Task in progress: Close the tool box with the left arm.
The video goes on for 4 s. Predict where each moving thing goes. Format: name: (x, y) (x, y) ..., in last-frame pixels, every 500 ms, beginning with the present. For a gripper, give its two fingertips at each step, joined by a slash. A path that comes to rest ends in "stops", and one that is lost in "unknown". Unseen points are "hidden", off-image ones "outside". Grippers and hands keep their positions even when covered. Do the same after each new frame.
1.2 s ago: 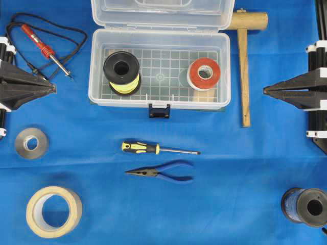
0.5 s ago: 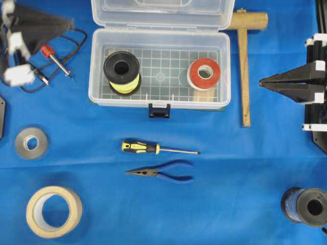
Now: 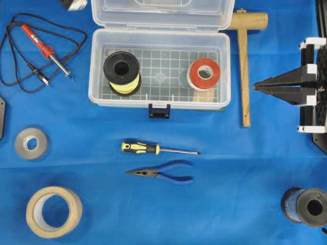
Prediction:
clear plastic toolbox lid: (163, 6) (163, 6) (163, 6) (163, 7) (165, 9) (162, 43) (161, 57) stops
robot's left gripper: outside outside outside outside outside/(139, 37) (127, 71)/(119, 109) (113, 79)/(103, 119) (60, 61)/(55, 108) (39, 83)/(34, 124)
robot's right gripper: (265, 93)/(265, 86) (259, 95)/(259, 89) (257, 89)/(257, 83) stops

